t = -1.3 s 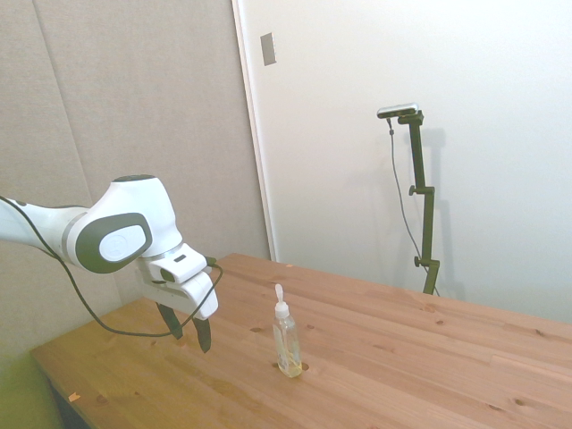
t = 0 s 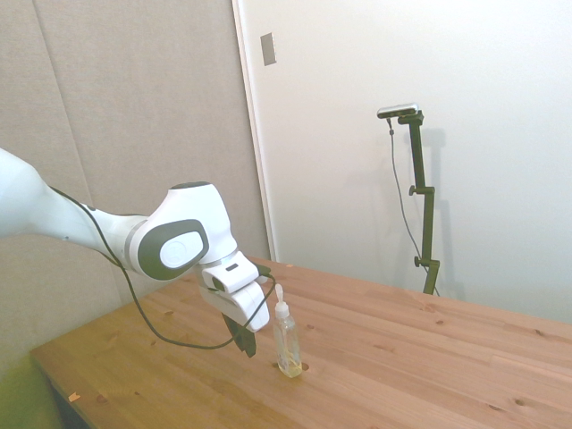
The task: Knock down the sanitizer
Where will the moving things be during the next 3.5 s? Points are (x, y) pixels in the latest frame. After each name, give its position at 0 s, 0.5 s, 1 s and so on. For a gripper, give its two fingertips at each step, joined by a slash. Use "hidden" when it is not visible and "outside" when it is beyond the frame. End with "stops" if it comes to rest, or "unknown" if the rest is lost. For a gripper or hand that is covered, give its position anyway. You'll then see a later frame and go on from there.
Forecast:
clear sanitizer pump bottle: (286, 340) (295, 337) (319, 342) (325, 342) stops
gripper: (252, 351)/(242, 344) (267, 344)/(266, 344) (290, 339)/(290, 339) (312, 330)/(312, 330) (330, 322)/(330, 322) (335, 317)/(335, 317) (330, 317)/(324, 312) (312, 322)/(298, 310)

